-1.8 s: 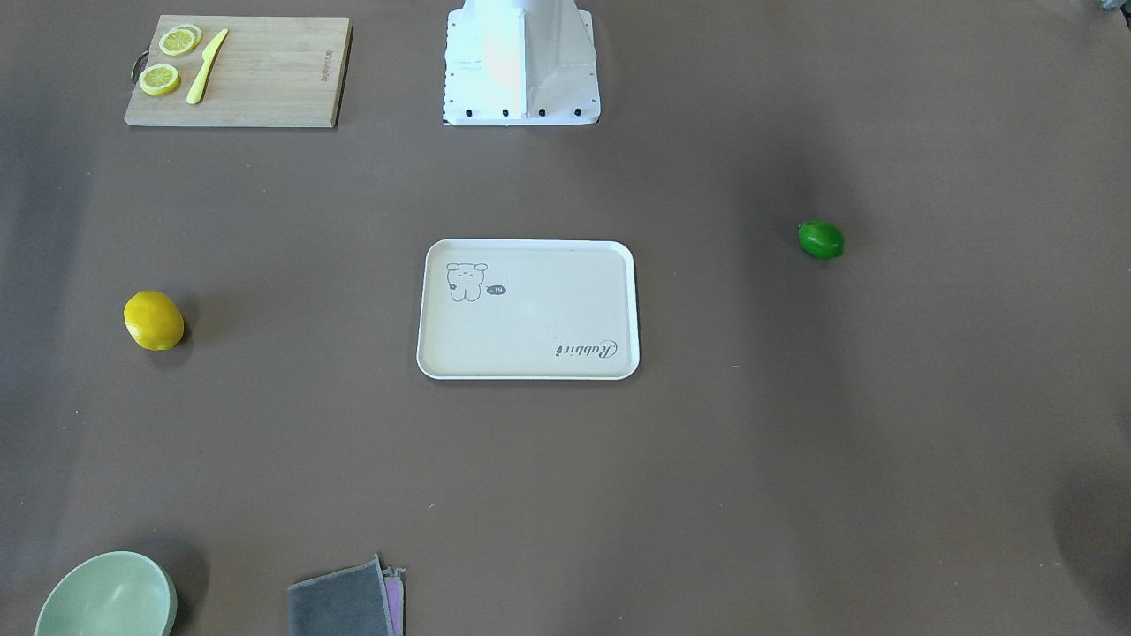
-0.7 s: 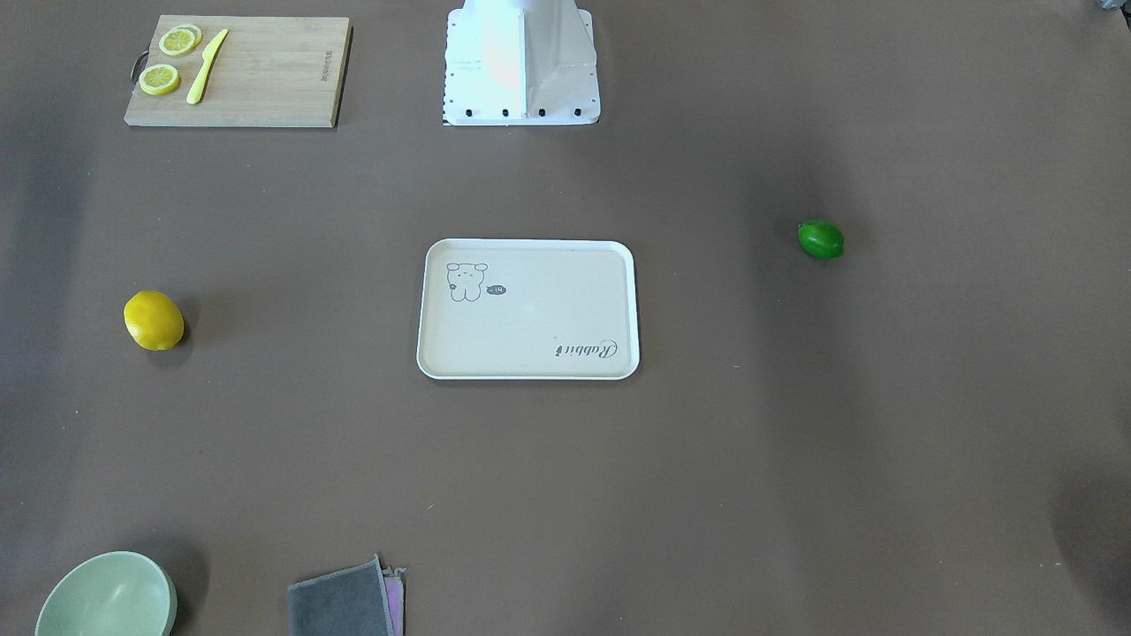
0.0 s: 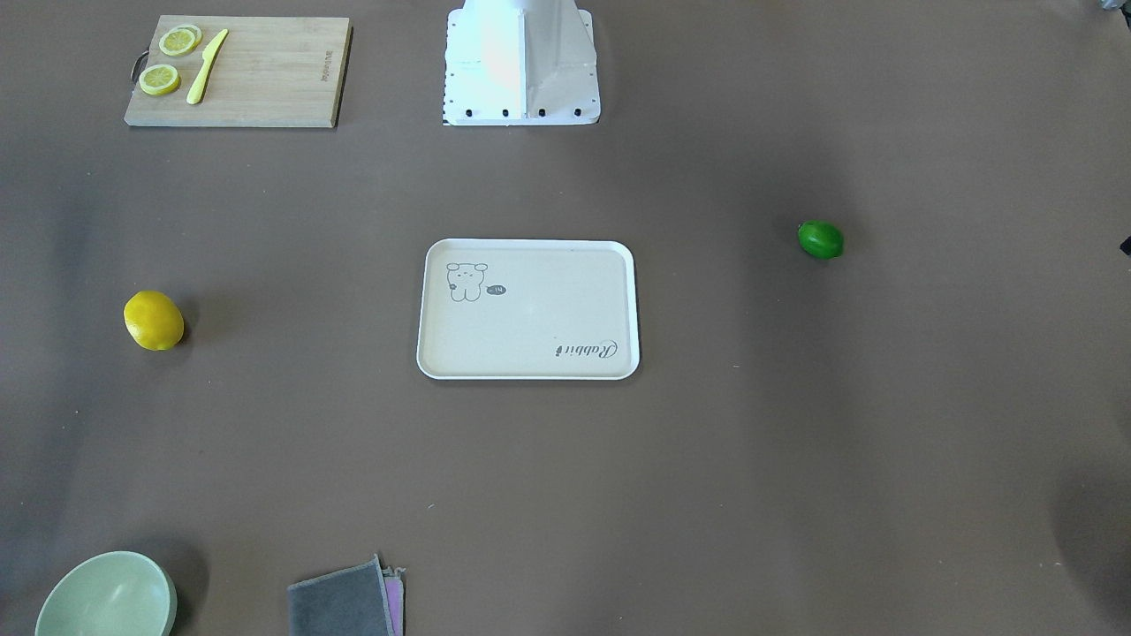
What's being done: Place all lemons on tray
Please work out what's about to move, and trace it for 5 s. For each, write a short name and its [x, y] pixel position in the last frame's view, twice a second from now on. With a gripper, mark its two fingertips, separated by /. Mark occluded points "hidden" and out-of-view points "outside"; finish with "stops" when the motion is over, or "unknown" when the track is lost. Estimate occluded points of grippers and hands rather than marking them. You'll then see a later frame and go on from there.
yellow lemon: [154, 320] [154, 320] [154, 320] [154, 320] [156, 321] [161, 323] [166, 325] [251, 308] [353, 299] [457, 292] [458, 301]
robot's left gripper: outside/[1129, 256] outside/[1074, 259] stops
robot's right gripper: outside [111, 307]/[30, 332] [145, 315]/[67, 340] [161, 304]/[89, 327] [177, 301]/[108, 323] [180, 309]/[118, 328] [193, 317]/[146, 333] [272, 303]/[222, 312] [452, 276]/[406, 273] [490, 289]/[446, 285] [485, 300]/[441, 297]

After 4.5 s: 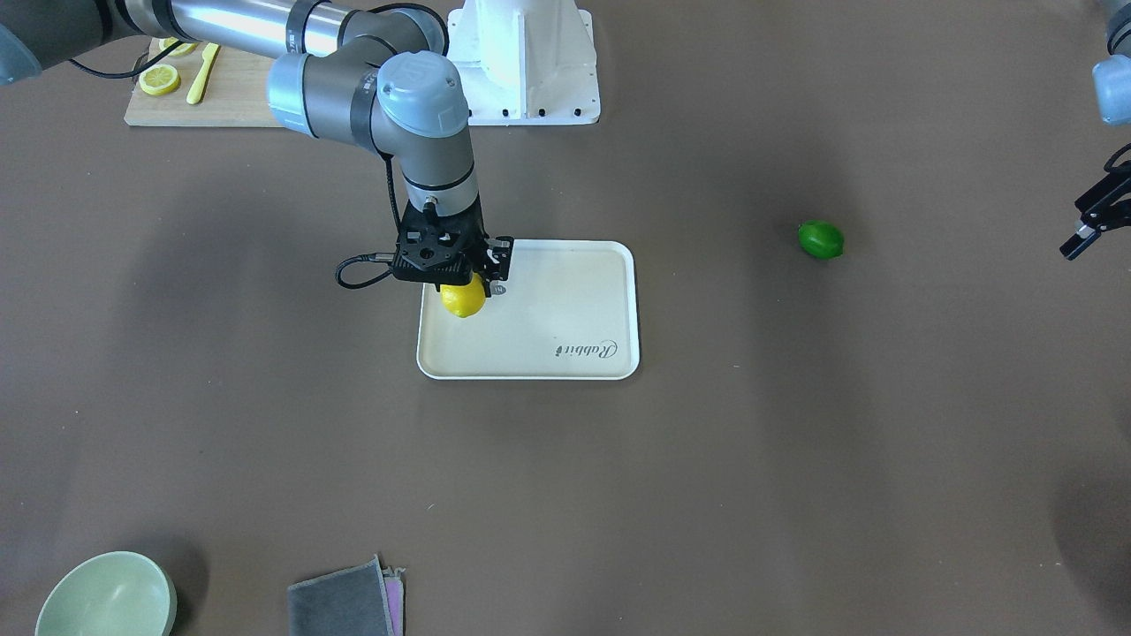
robot's left gripper: outside/[1069, 257] outside/[1069, 256] [1104, 280]/[1043, 251] [992, 259]/[937, 229] [908, 237]/[860, 219] [859, 218]/[813, 205] [856, 216]/[808, 210] [861, 225]/[812, 224] [853, 236]/[803, 235] [869, 247]/[814, 240] [852, 253]/[798, 247]
robot's right gripper: [490, 290]/[446, 286] [485, 300]/[441, 297] [462, 319]/[395, 314] [369, 316]/[295, 318] [315, 322]/[237, 325] [300, 327]/[222, 329] [295, 331]/[217, 332] [292, 331]/[214, 332] [288, 332]/[210, 332] stops

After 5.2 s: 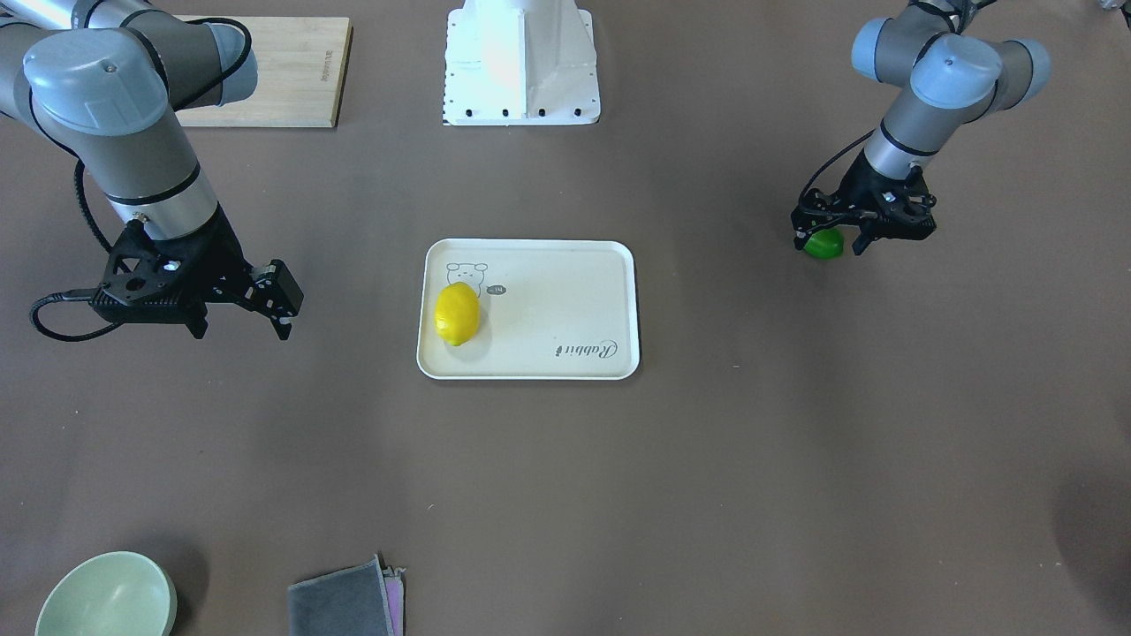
green lime: [820, 238] [820, 238] [820, 238] [819, 238] [808, 239] [757, 254] [705, 267] [649, 277] [608, 282] [599, 282] [590, 281]
robot's left gripper: [854, 253]/[800, 248] [855, 250]/[801, 245] [850, 248]/[796, 243] [841, 245]/[789, 239] [831, 245]/[793, 241] [800, 247]/[763, 240] [712, 282]/[672, 273] [650, 297]/[608, 289] [620, 289]/[579, 281] [613, 287]/[572, 280] [610, 285]/[559, 275]

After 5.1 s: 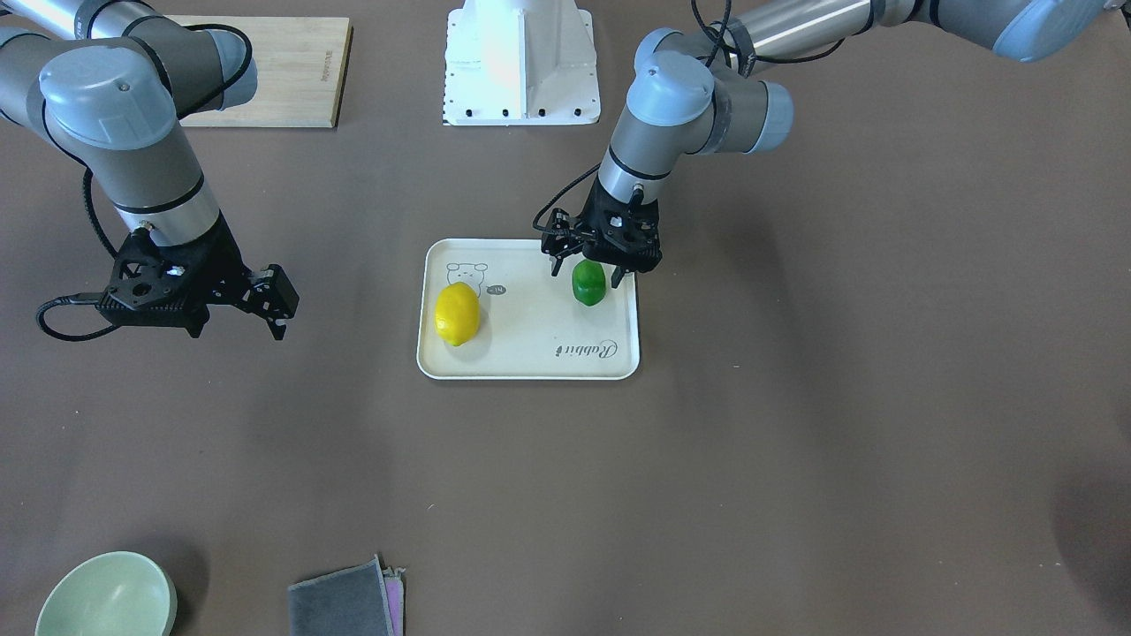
robot's left gripper: [612, 285]/[558, 274] [678, 288]/[615, 279] [858, 300]/[783, 286] [1028, 291]/[949, 275] outside/[1108, 261] outside outside outside stops
robot's right gripper: [277, 333]/[200, 332] [226, 339]/[145, 339] outside outside outside outside outside outside outside outside outside

